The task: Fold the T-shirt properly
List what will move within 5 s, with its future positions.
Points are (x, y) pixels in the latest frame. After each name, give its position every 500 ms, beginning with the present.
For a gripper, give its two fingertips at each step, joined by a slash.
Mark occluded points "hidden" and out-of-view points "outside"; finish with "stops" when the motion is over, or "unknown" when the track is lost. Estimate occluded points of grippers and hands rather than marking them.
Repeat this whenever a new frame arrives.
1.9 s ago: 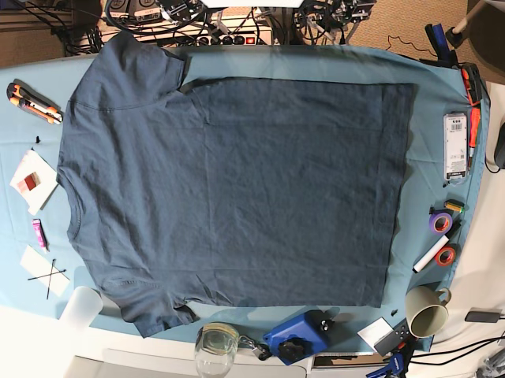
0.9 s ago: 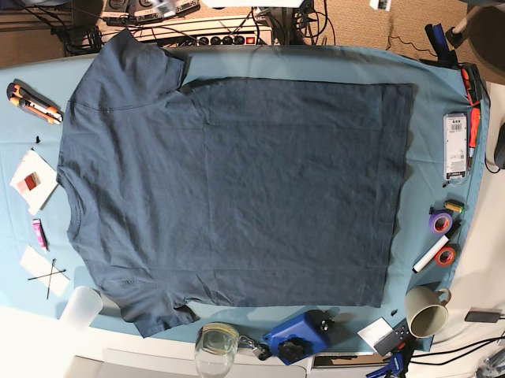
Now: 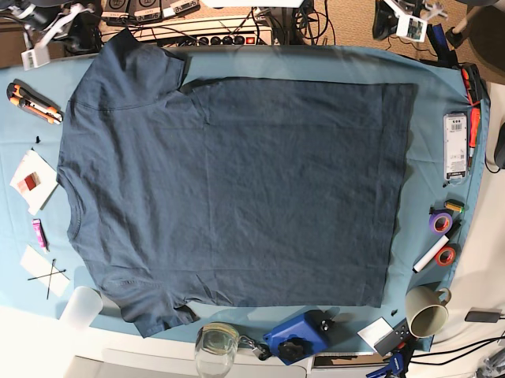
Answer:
robot's left gripper: (378, 39)/(377, 39) (378, 43)/(377, 43) (377, 49)/(376, 49) (377, 52)/(376, 52) (377, 56)/(376, 56) (406, 89)/(387, 86) (416, 106)/(397, 106) (428, 104)/(411, 107) (406, 109)/(392, 112) (388, 101)/(387, 101) (404, 90)/(403, 90)
robot's right gripper: (94, 35)/(94, 35) (103, 35)/(83, 38) (110, 43)/(97, 40) (132, 48)/(120, 46) (135, 41)/(135, 41) (135, 42)/(134, 42) (135, 41)/(135, 41) (136, 39)/(135, 39) (136, 39)/(135, 39) (136, 41)/(135, 41) (113, 49)/(113, 49)

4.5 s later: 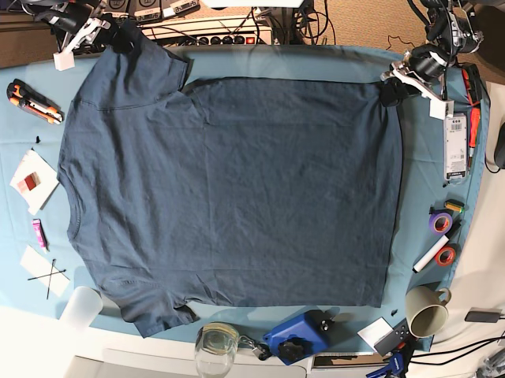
dark blue T-shirt: (225, 187) (230, 178) (236, 158) (239, 155) (238, 166) (239, 179) (239, 187) (240, 192) (240, 196) stops
robot's left gripper: (388, 101)/(387, 102) (404, 88)/(403, 89) (410, 50)/(409, 50) (414, 65)/(413, 66) (419, 95)/(418, 96) (423, 133)/(422, 133) (421, 147)/(419, 147) (412, 174)/(411, 174) (409, 192)/(407, 192) (408, 201)/(407, 201) (420, 201)/(403, 203)
robot's right gripper: (135, 42)/(135, 42) (112, 47)/(111, 47) (100, 18)/(99, 18) (98, 40)/(98, 40) (87, 76)/(86, 76) (85, 109)/(84, 109) (101, 137)/(101, 137) (95, 158)/(95, 158) (95, 173)/(94, 173) (95, 183)/(94, 183) (85, 191)/(78, 188)

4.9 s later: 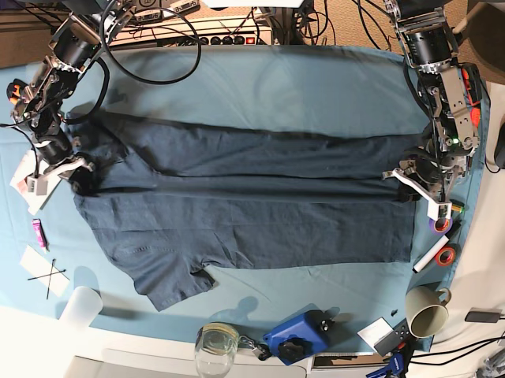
robot's left gripper: (412, 201)/(405, 202) (422, 208)/(405, 209) (426, 214)/(406, 215) (429, 181)/(411, 184) (432, 174)/(413, 172) (460, 156)/(440, 154) (460, 156)/(440, 154) (460, 156)/(440, 154) (447, 147)/(429, 147) (426, 156)/(410, 158) (410, 166)/(397, 170)
robot's right gripper: (93, 186)/(92, 185) (67, 199)/(60, 197) (66, 198)/(59, 196) (38, 183)/(32, 180) (49, 161)/(40, 156) (78, 131)/(69, 126) (77, 132)/(67, 126) (112, 141)/(102, 137) stops

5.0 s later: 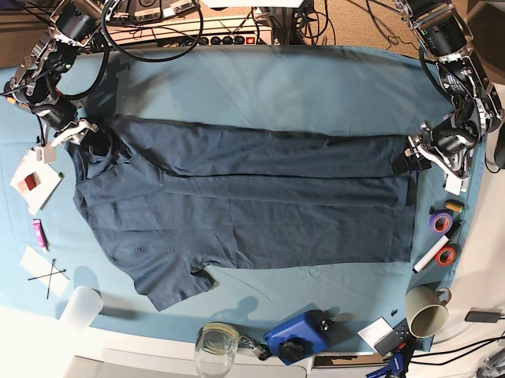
dark blue T-shirt: (238, 199) (240, 188) (243, 177) (245, 166) (245, 154) (245, 146) stops
robot's left gripper: (410, 166)/(397, 170) (399, 158)/(398, 159) (414, 150)/(413, 150) (418, 120)/(417, 120) (425, 106)/(424, 106) (433, 100)/(432, 100) (439, 102)/(426, 102) (452, 133)/(435, 129) (456, 158)/(438, 155) (434, 158)/(416, 154) (434, 158)/(416, 153)
robot's right gripper: (115, 140)/(104, 136) (116, 137)/(115, 136) (111, 129)/(110, 129) (108, 105)/(107, 105) (110, 96)/(108, 96) (99, 97)/(97, 96) (96, 104)/(90, 103) (62, 134)/(56, 134) (73, 197)/(61, 197) (117, 224)/(105, 224) (137, 201)/(136, 201)

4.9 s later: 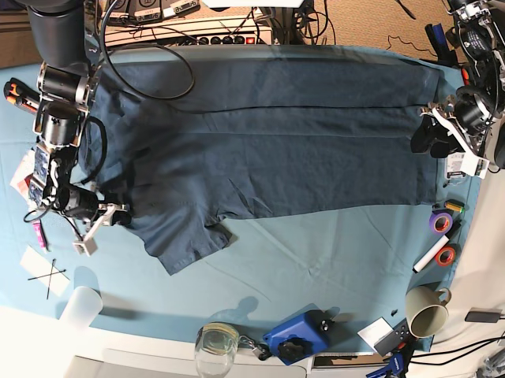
robot's left gripper: (434, 158)/(416, 153) (434, 158)/(416, 153) (434, 158)/(416, 153) (434, 158)/(416, 153) (434, 158)/(416, 153) (434, 158)/(416, 153) (432, 159)/(414, 154) (438, 187)/(419, 182) (429, 204)/(410, 202) (433, 198)/(416, 197) (418, 197)/(418, 197)
robot's right gripper: (132, 206)/(124, 206) (138, 187)/(136, 187) (146, 157)/(144, 157) (142, 148)/(134, 153) (112, 180)/(103, 184) (108, 208)/(99, 207) (148, 208)/(140, 207) (156, 208)/(149, 206) (157, 205)/(150, 204) (158, 202)/(150, 200) (155, 200)/(154, 200)

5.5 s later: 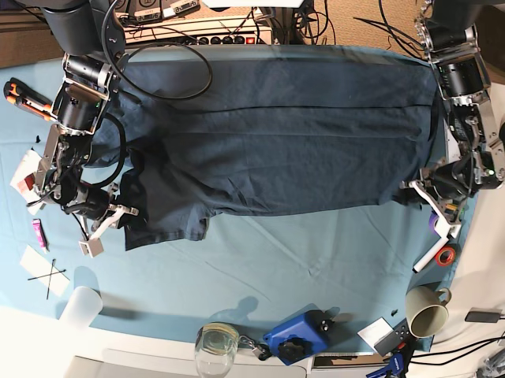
dark blue T-shirt: (249, 138) (250, 136) (250, 128) (247, 111) (246, 106) (245, 105) (245, 105) (243, 105) (240, 104) (231, 104) (215, 106)
robot's left gripper: (410, 200)/(409, 200) (415, 195)/(415, 195) (416, 170)/(415, 170) (433, 154)/(432, 154) (427, 133)/(426, 133) (430, 124)/(412, 121) (424, 122)/(405, 122) (405, 112)/(402, 113) (406, 133)/(403, 133) (392, 116)/(388, 114) (303, 120)/(300, 117)
robot's right gripper: (147, 218)/(146, 218) (145, 206)/(144, 206) (130, 182)/(129, 182) (107, 151)/(107, 151) (108, 123)/(107, 123) (109, 120)/(104, 121) stops

